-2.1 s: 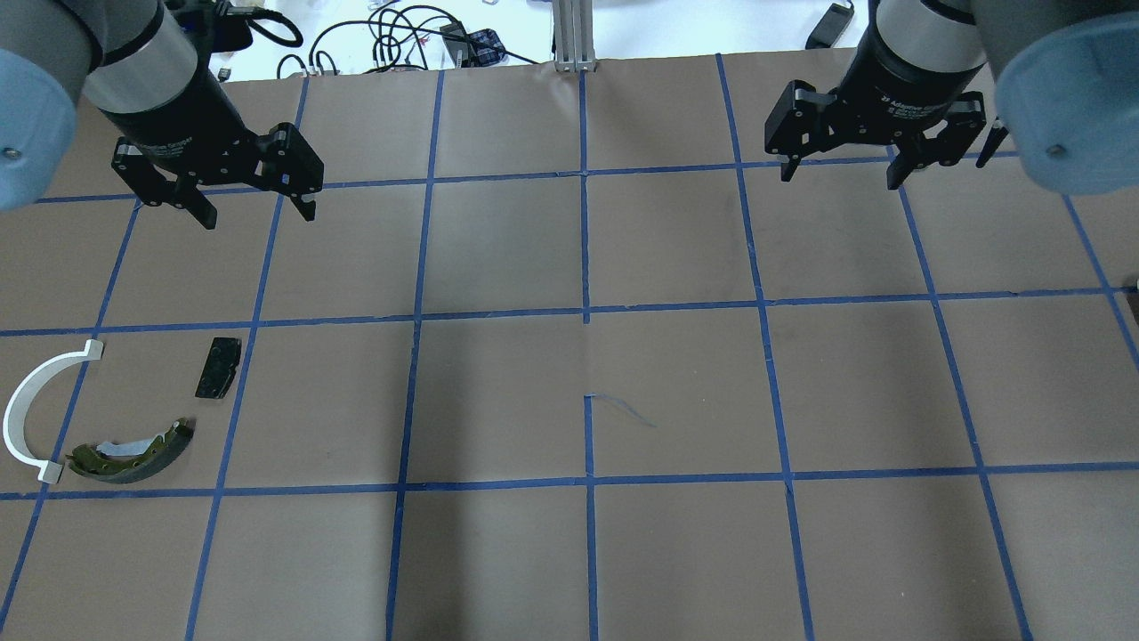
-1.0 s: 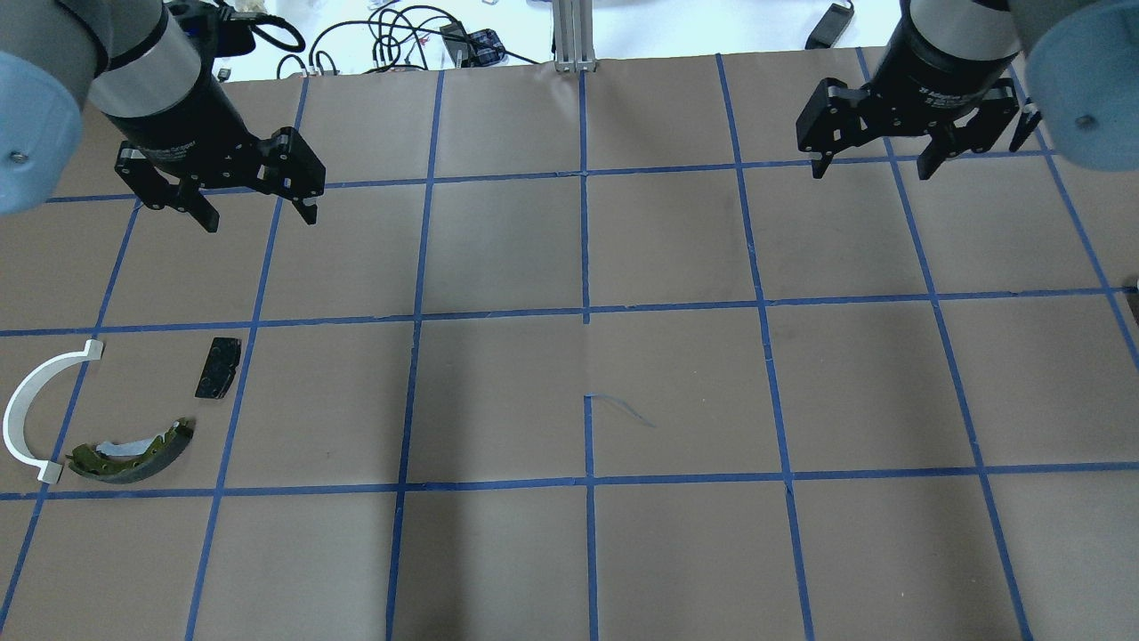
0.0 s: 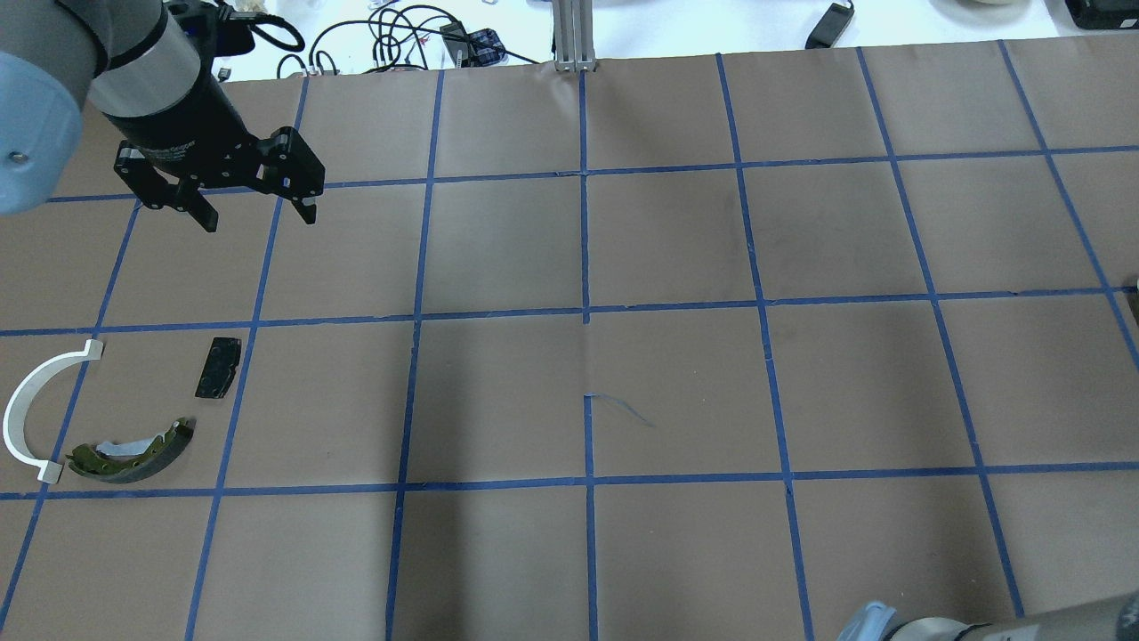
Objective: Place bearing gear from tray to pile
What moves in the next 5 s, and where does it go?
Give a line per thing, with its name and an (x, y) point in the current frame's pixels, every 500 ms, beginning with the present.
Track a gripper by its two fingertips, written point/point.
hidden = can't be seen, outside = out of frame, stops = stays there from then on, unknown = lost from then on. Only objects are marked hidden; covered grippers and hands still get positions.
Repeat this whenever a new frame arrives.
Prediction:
small black bearing gear: hidden hidden hidden hidden hidden hidden hidden hidden (944, 254) (759, 251) (661, 271)
robot's right gripper: outside outside outside outside outside outside outside outside (961, 235)/(969, 221) (740, 252)/(752, 242) (601, 284)/(614, 277)

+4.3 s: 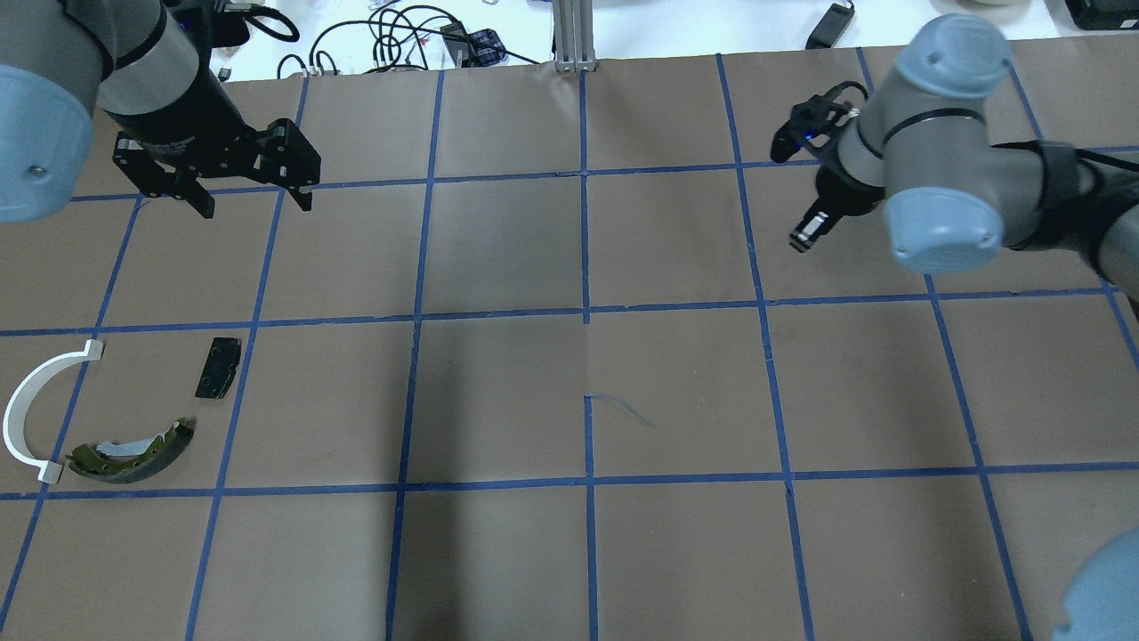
small black bearing gear: (799, 242) (701, 263) (602, 284) (560, 298) (571, 306) stops
robot's left gripper: (218, 213)/(307, 205) (232, 215)/(318, 207) (236, 218)/(323, 212) (288, 242)/(369, 233) (371, 237)/(446, 230) (455, 253)/(522, 252) (498, 262)/(560, 263) (530, 279)/(590, 283) (541, 282)/(593, 286) (545, 292)/(586, 296) (548, 296)/(582, 300)
robot's right gripper: (821, 241)/(831, 229) (643, 270)/(656, 262) (579, 297)/(593, 290) (591, 281)/(640, 262) (746, 227)/(808, 210) (975, 208)/(1042, 187) outside outside outside outside outside

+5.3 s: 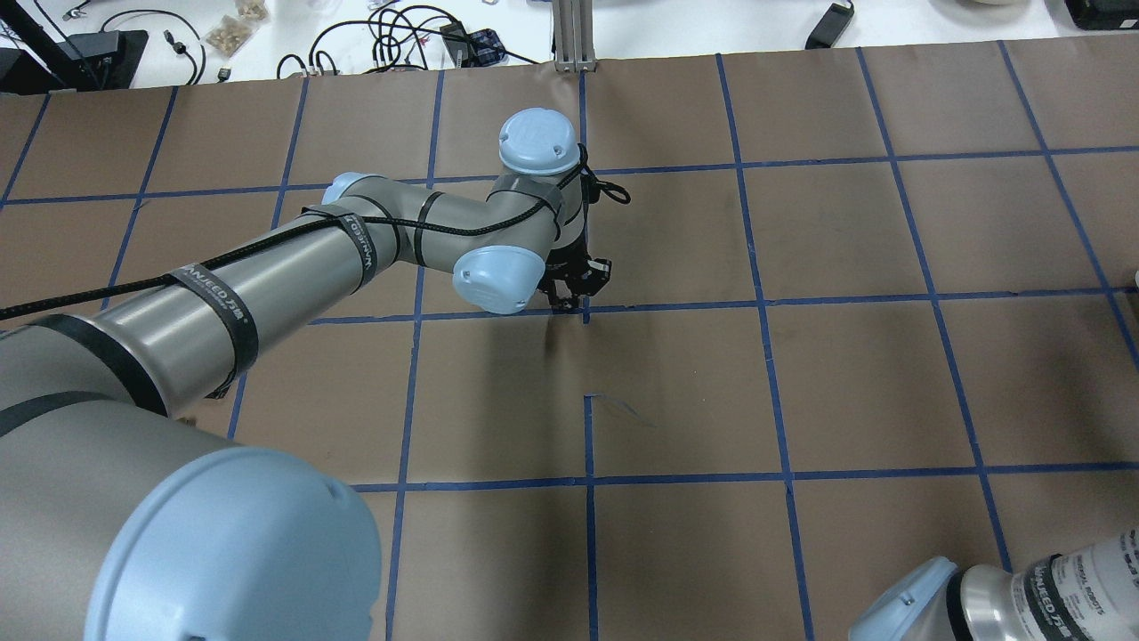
small black bearing gear: (571, 306) (471, 264) (371, 221) (269, 198) (172, 243) (157, 300) (156, 338) (169, 356) (169, 373) (169, 386) (169, 388)
small black bearing gear: hidden hidden hidden (835, 226) (650, 253) (578, 291) (573, 299) stops
robot's left gripper: (555, 300)/(576, 302) (551, 294)/(566, 295) (430, 221)/(446, 222) (253, 191)/(269, 191) (164, 247)/(180, 246) (155, 305)/(170, 303) (149, 341)/(164, 338) (166, 358)/(181, 355) (166, 373)/(181, 371) (150, 388)/(186, 381) (125, 310)/(189, 302)
robot's right gripper: outside outside (1109, 222)/(1123, 213) (847, 216)/(861, 210) (653, 251)/(668, 249) (584, 293)/(599, 293) (577, 282)/(614, 282) (622, 223)/(689, 227) (721, 196)/(805, 202) (781, 193)/(879, 196) (790, 195)/(888, 194)

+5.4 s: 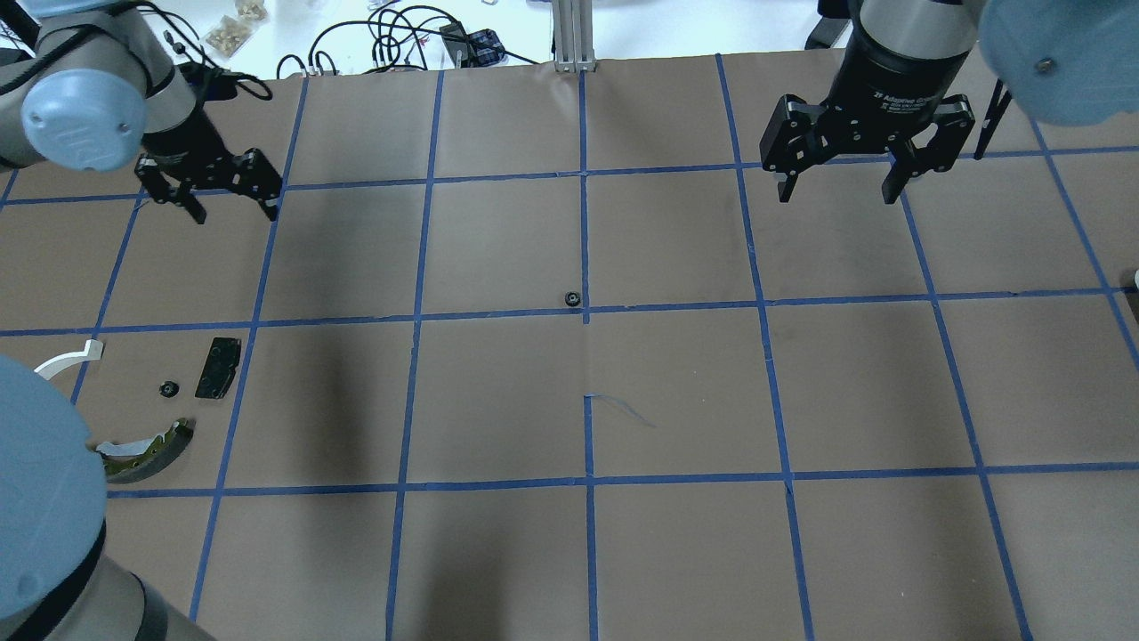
small black bearing gear: (573, 299) (573, 299) (573, 299) (573, 299) (573, 299) (572, 299) (562, 292) (479, 247) (313, 215) (193, 241) (147, 299)
robot's left gripper: (206, 222)/(272, 219) (361, 201)/(423, 200) (480, 227)/(541, 226) (525, 267)/(584, 269) (537, 286)/(594, 290) (549, 292)/(588, 295) (559, 292)/(575, 294) (486, 246)/(502, 247) (303, 204)/(320, 203) (163, 245)/(179, 245) (112, 310)/(127, 310)

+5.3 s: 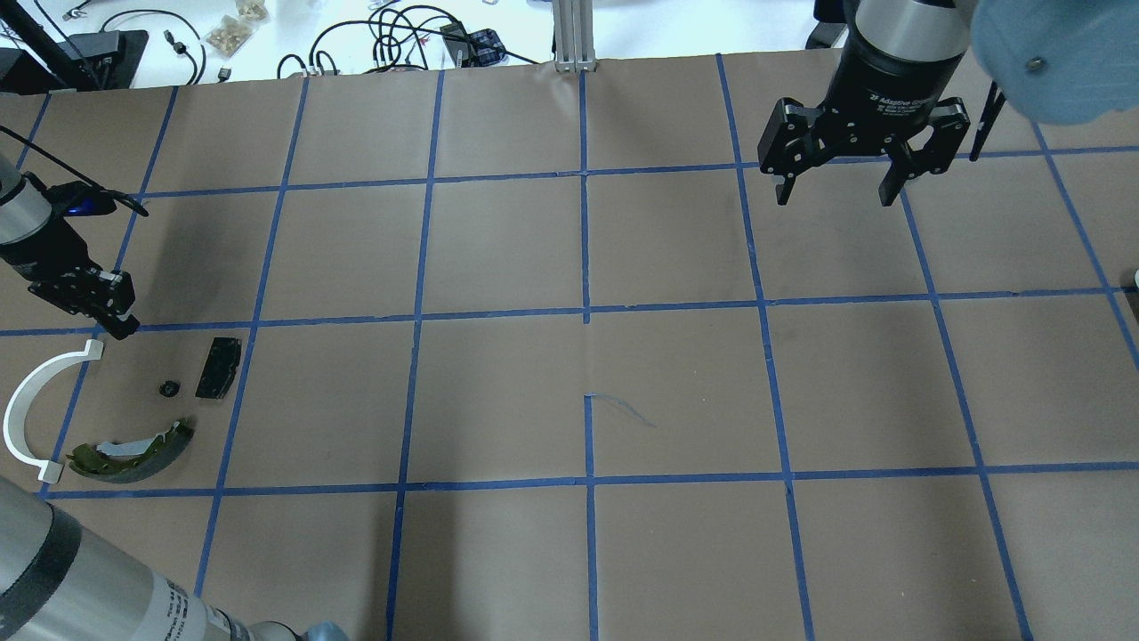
small black bearing gear: (123, 329) (142, 351) (151, 363) (155, 369) (152, 376) (148, 386) stops
robot's left gripper: (120, 330)/(134, 330) (139, 352)/(153, 352) (149, 364)/(162, 364) (152, 373)/(166, 373) (149, 372)/(163, 372) (138, 380)/(157, 380) (126, 370)/(158, 370) (120, 291)/(180, 287) (193, 194)/(261, 183) (268, 168)/(346, 159) (283, 201)/(367, 199)

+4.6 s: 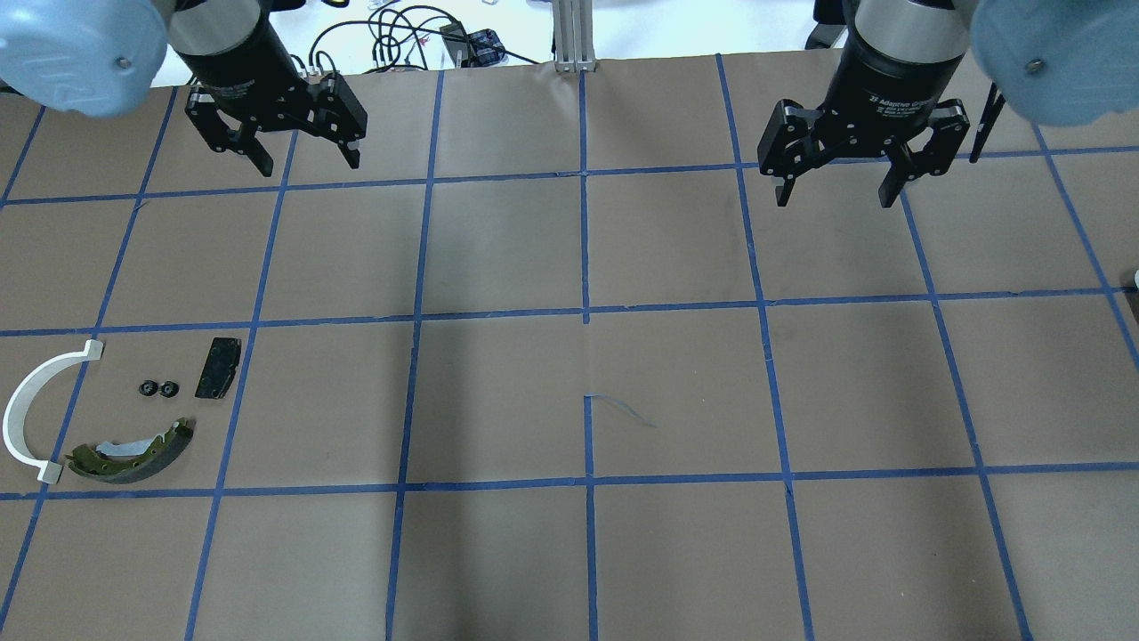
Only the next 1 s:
robot's left gripper: (275, 173)/(354, 166) (281, 202)/(364, 200) (260, 210)/(346, 207)

